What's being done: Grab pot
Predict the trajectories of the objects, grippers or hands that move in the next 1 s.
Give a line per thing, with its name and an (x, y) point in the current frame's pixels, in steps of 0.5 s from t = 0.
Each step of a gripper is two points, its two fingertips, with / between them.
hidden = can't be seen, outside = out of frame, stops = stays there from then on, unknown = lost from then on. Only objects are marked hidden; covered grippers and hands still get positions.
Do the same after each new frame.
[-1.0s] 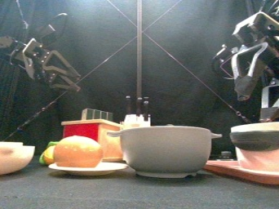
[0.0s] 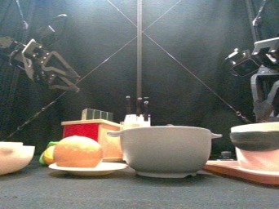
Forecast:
right gripper: (262, 127)/(276, 139) (268, 132)/(277, 144) (271, 144)/(277, 151)

